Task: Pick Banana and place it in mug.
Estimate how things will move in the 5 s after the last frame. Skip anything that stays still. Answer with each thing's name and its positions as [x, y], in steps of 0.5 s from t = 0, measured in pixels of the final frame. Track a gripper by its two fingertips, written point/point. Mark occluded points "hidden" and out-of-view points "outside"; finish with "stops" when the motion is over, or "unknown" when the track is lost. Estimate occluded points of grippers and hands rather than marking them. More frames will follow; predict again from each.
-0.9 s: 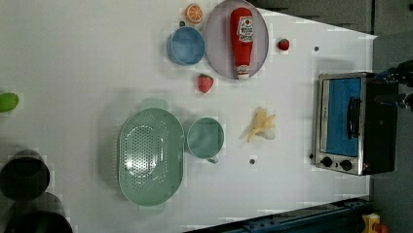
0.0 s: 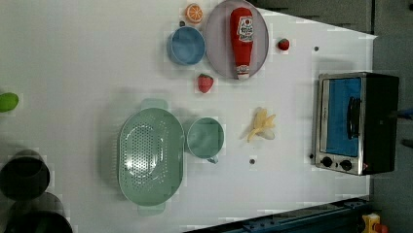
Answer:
peeled toy banana: [261, 125] [261, 125] [261, 125] [259, 127] [267, 129] [293, 129] [317, 130] [312, 141] [272, 154] [223, 152] [206, 144]
robot gripper: [389, 115]/[403, 142] [316, 127]/[334, 142] [276, 124]/[287, 129] [263, 123]/[267, 123] [263, 126]/[267, 127] [290, 125]/[294, 126] [314, 125]/[318, 126] [308, 136]/[313, 137] [269, 147]/[274, 149] [221, 145]/[227, 147] [203, 136]/[210, 139]

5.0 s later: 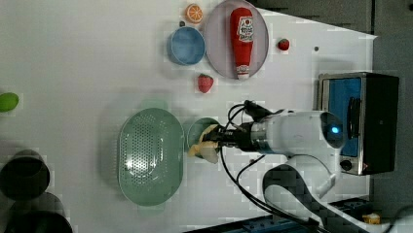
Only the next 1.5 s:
peeled toy banana: [206, 144] [202, 139] stops
robot gripper: [203, 137]/[208, 139] [212, 126]/[230, 136] [260, 124]/[282, 141] [354, 123]/[371, 149]

